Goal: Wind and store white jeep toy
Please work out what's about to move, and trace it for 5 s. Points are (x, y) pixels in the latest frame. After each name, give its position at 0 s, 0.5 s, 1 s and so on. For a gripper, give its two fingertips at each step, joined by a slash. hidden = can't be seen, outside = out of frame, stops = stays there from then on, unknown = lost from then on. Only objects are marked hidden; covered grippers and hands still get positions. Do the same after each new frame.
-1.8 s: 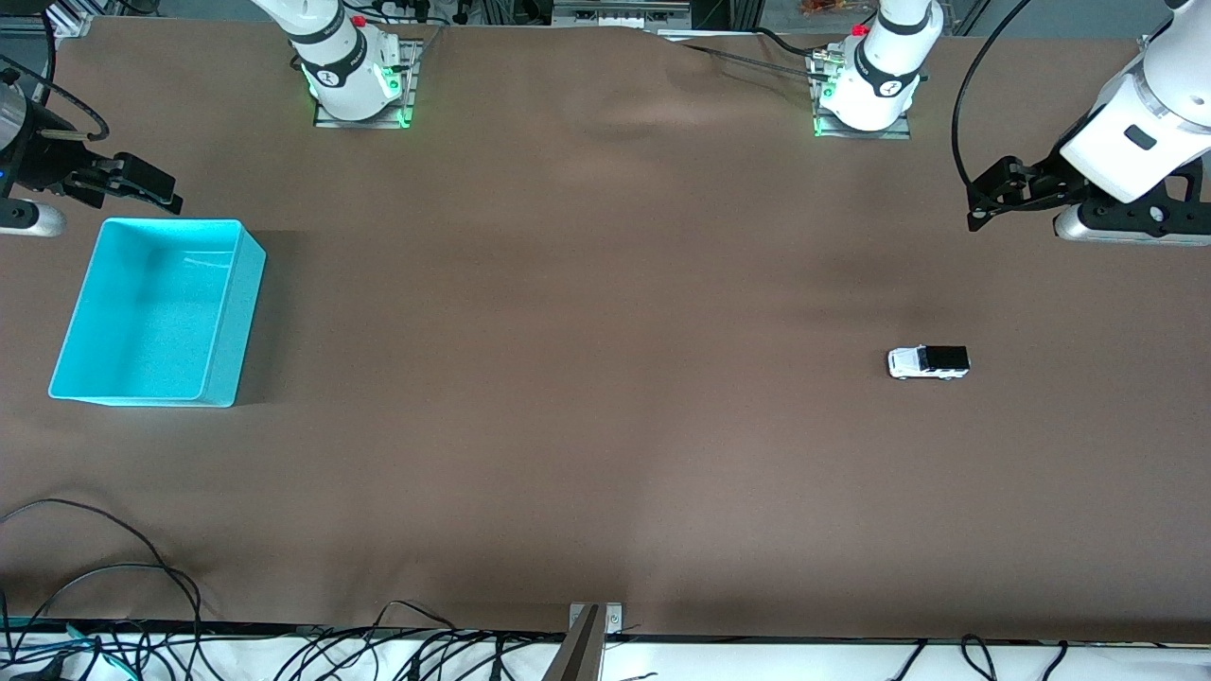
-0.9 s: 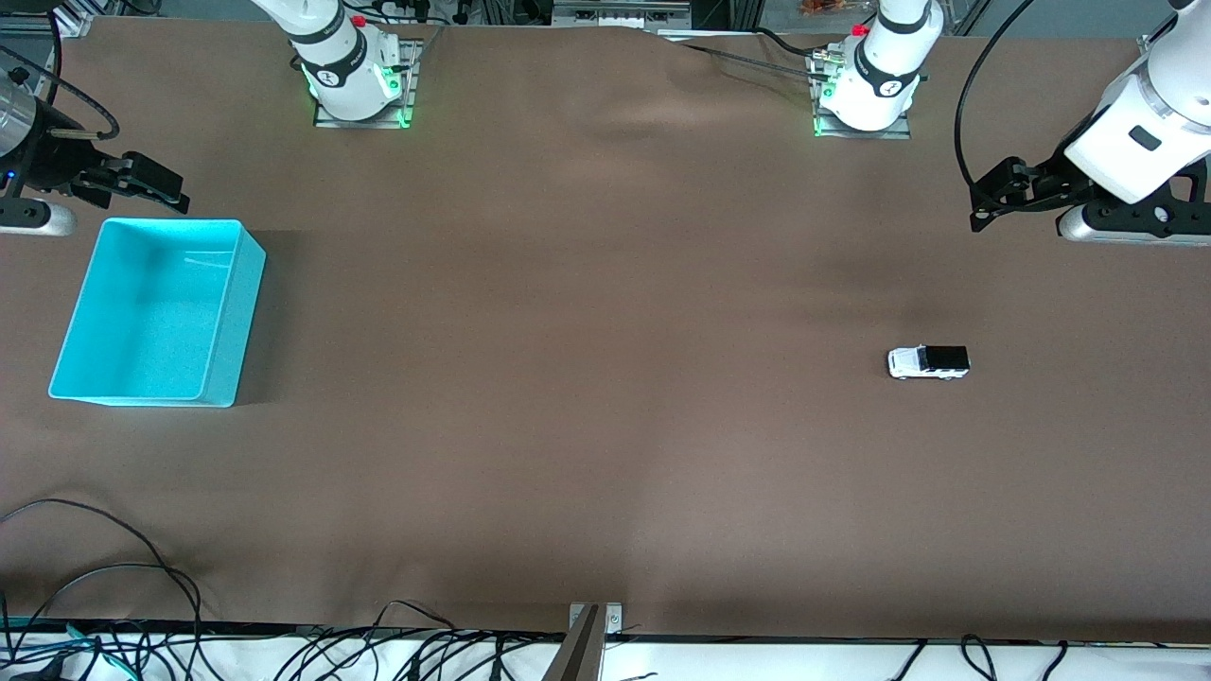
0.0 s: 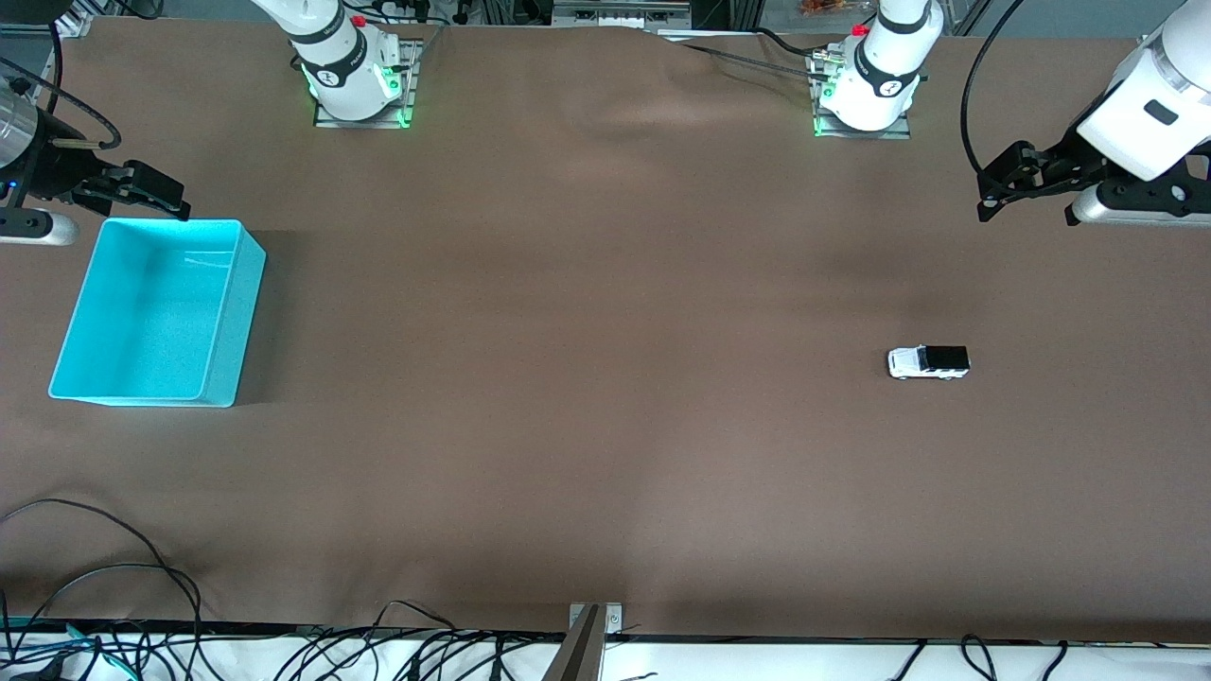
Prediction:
right gripper: (982, 221)/(1069, 225) (980, 218)/(1067, 221) (980, 216)/(1066, 220) (980, 223)/(1063, 229) (985, 255)/(1057, 273) (995, 278)/(1058, 311) (988, 302)/(1042, 351) (966, 316)/(1005, 370) (949, 328)/(977, 382) (938, 336)/(960, 386) (929, 340)/(945, 386)

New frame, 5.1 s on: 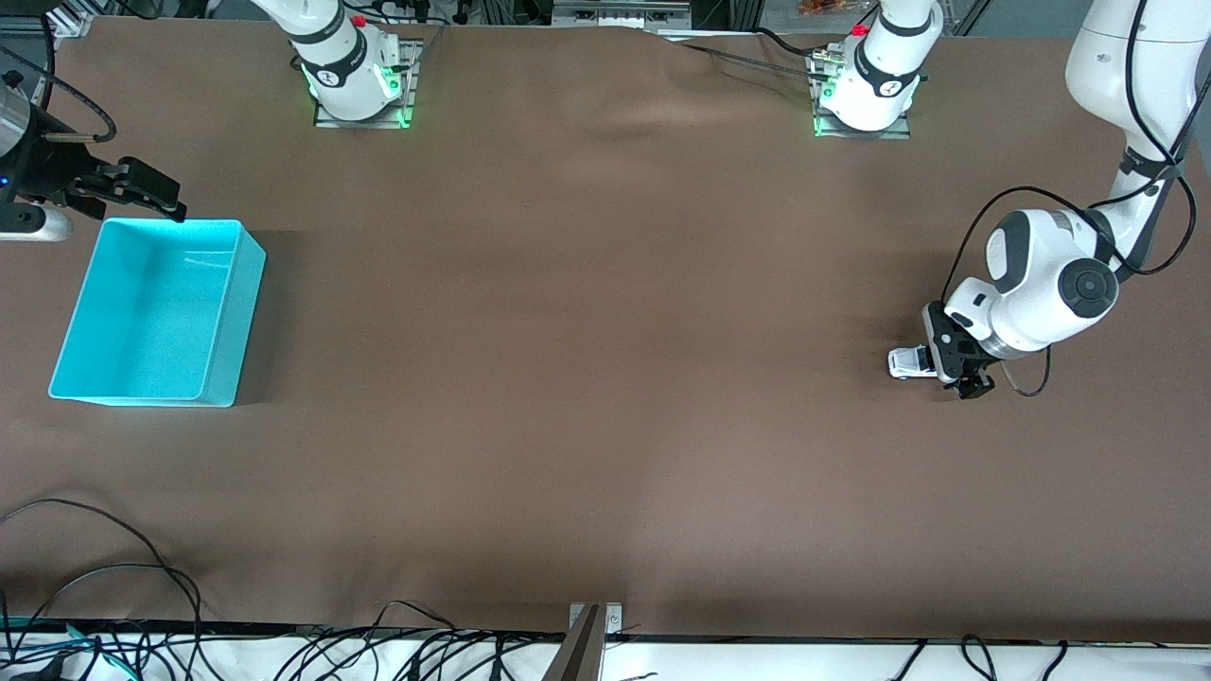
white toy jeep: (929, 361) (929, 361) (929, 360) (937, 359) (964, 357) (996, 354) (1020, 351) (1029, 350) (1036, 350) (1031, 349) (998, 347)
right gripper: (927, 340)/(942, 386) (929, 346)/(937, 378) (930, 346)/(937, 377) (940, 345)/(946, 376) (970, 342)/(976, 374) (1003, 339)/(1009, 371) (1027, 336)/(1033, 369) (1036, 335)/(1042, 369) (1044, 333)/(1049, 367) (1038, 326)/(1043, 369) (1038, 320)/(1043, 372)

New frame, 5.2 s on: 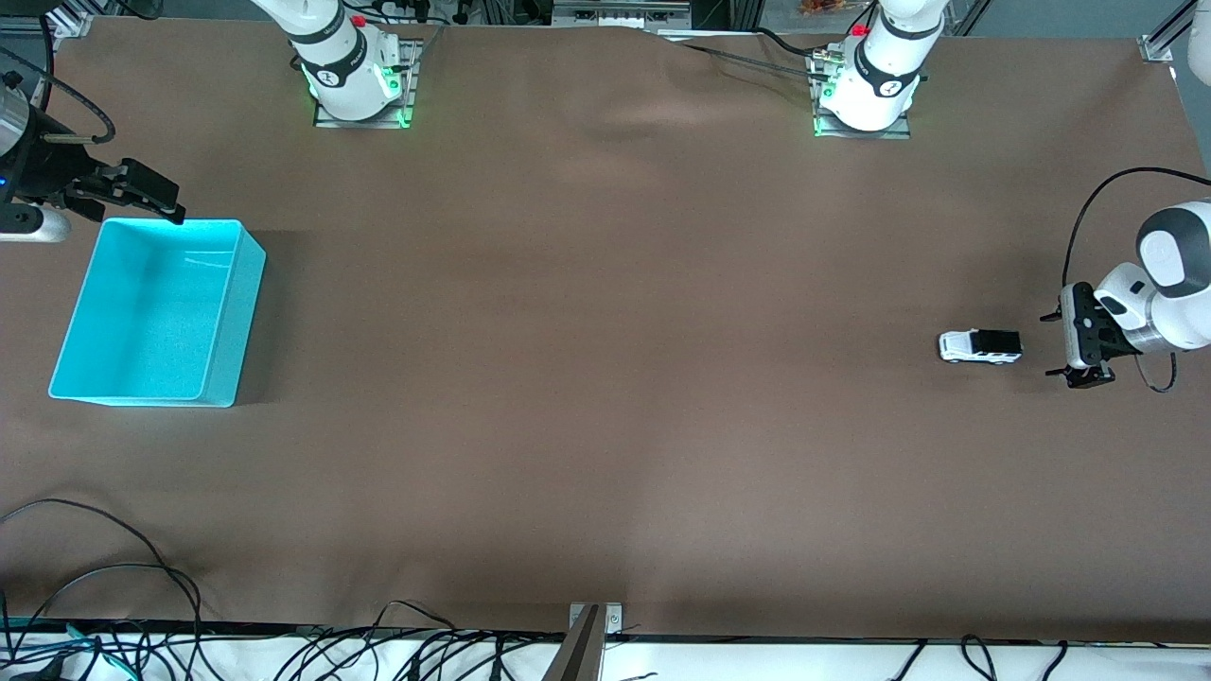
white toy jeep: (980, 346) (904, 344) (815, 340) (716, 338) (615, 337) (531, 336) (480, 335) (465, 335) stops
left gripper: (184, 223)/(178, 195) (184, 223)/(178, 195) (184, 223)/(178, 195) (184, 223)/(178, 195) (184, 223)/(178, 195) (184, 223)/(178, 195) (184, 223)/(178, 195) (182, 225)/(178, 198) (191, 235)/(188, 209) (207, 247)/(203, 223) (241, 269)/(238, 246)
right gripper: (1041, 320)/(1046, 373) (1037, 314)/(1048, 373) (1012, 295)/(1035, 358) (985, 266)/(1026, 334) (954, 244)/(1008, 312) (928, 228)/(993, 290) (932, 251)/(1000, 300) (910, 237)/(983, 272) (950, 207)/(1029, 234) (990, 205)/(1075, 227) (998, 221)/(1082, 242)

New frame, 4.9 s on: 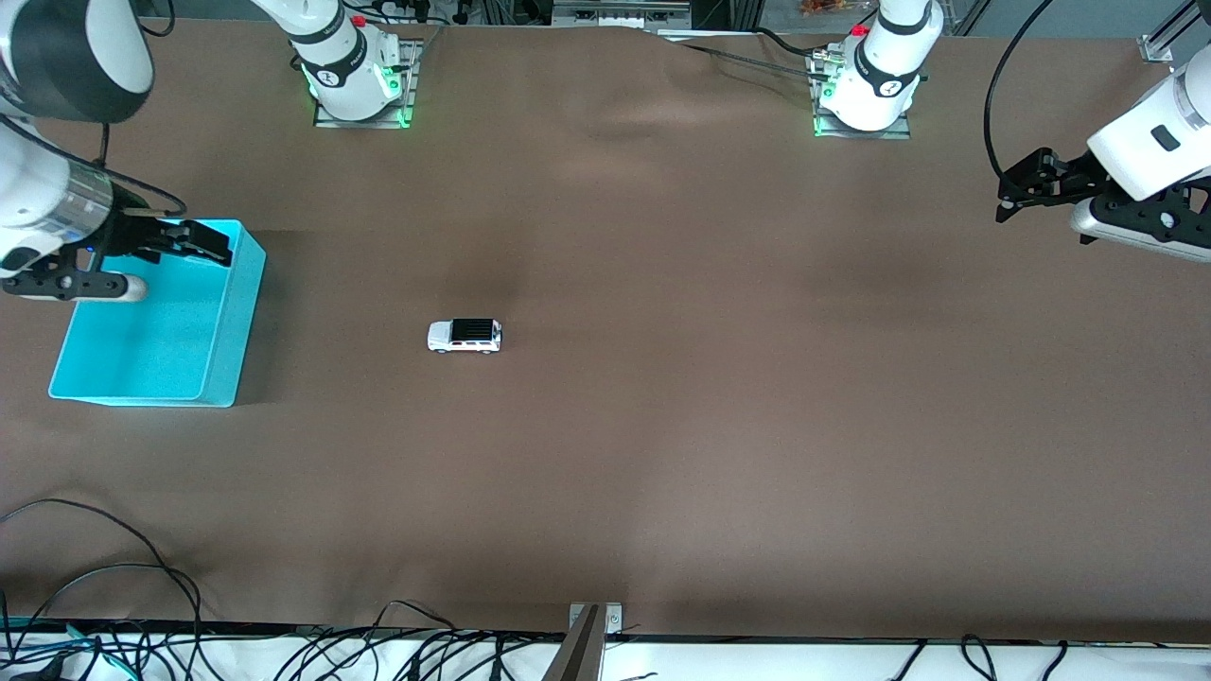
left gripper: (231, 265)/(227, 242) (282, 284)/(284, 263) (324, 303)/(327, 284) (338, 328)/(348, 314) (371, 339)/(385, 327) (424, 341)/(435, 325) (460, 356)/(468, 325) (460, 365)/(469, 323) (462, 359)/(466, 323) (464, 352)/(462, 318) (450, 354)/(447, 318)
right gripper: (997, 221)/(1082, 242) (999, 219)/(1082, 242) (1007, 225)/(1092, 248) (1008, 239)/(1093, 262) (1010, 247)/(1095, 270) (1009, 253)/(1094, 275) (1017, 262)/(1104, 285) stops

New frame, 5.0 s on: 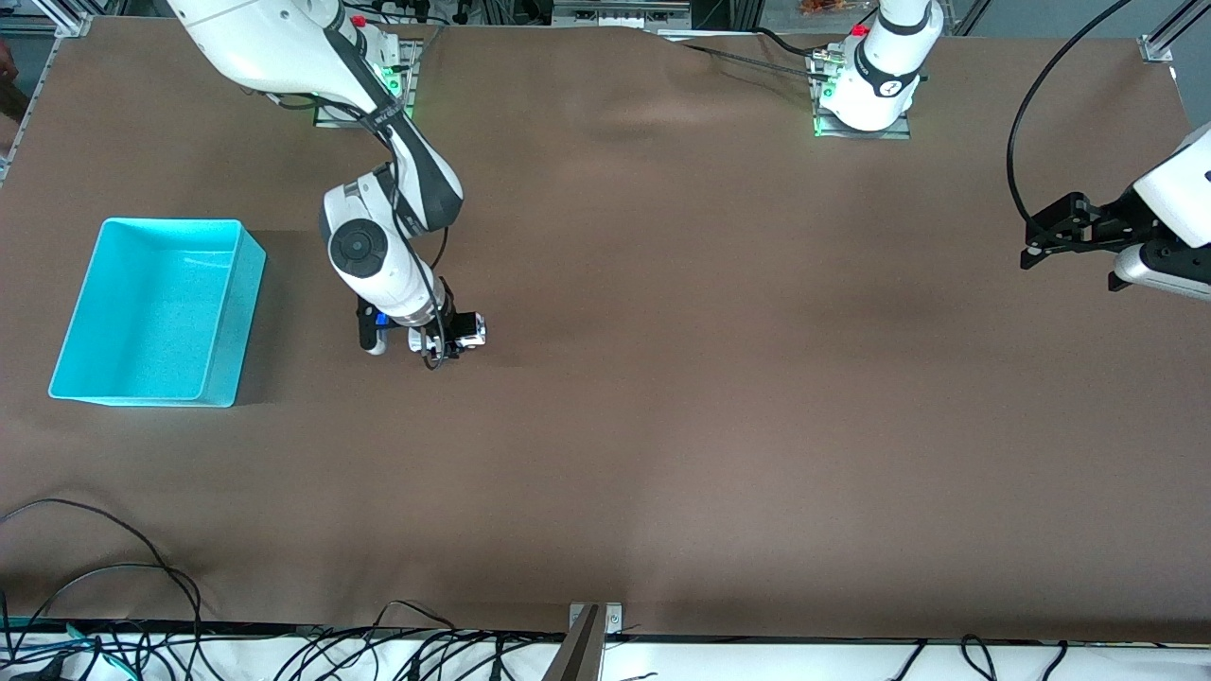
white toy jeep: (447, 333) (369, 320) (265, 284) (178, 265) (127, 259) (154, 269) (170, 275) stops
left gripper: (450, 354)/(447, 318) (376, 339)/(365, 305) (276, 299)/(257, 270) (193, 274)/(167, 250) (146, 263)/(115, 244) (171, 272)/(142, 256) (190, 278)/(157, 262) (190, 272)/(155, 254) (159, 249)/(150, 236) (114, 202)/(116, 190) (75, 155)/(79, 142)

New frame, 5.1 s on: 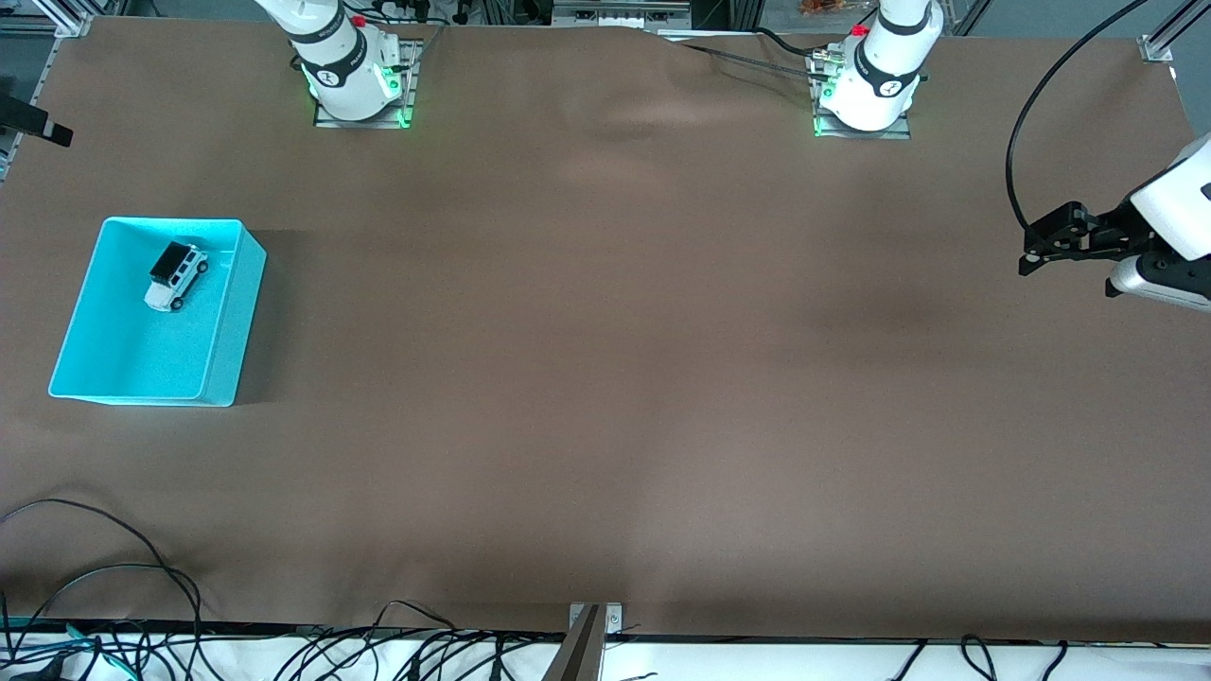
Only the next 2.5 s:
left gripper: (68, 146)/(72, 132) (119, 160)/(121, 143) (177, 195)/(174, 171) (197, 221)/(195, 196) (190, 225)/(188, 200) (165, 216)/(161, 189)

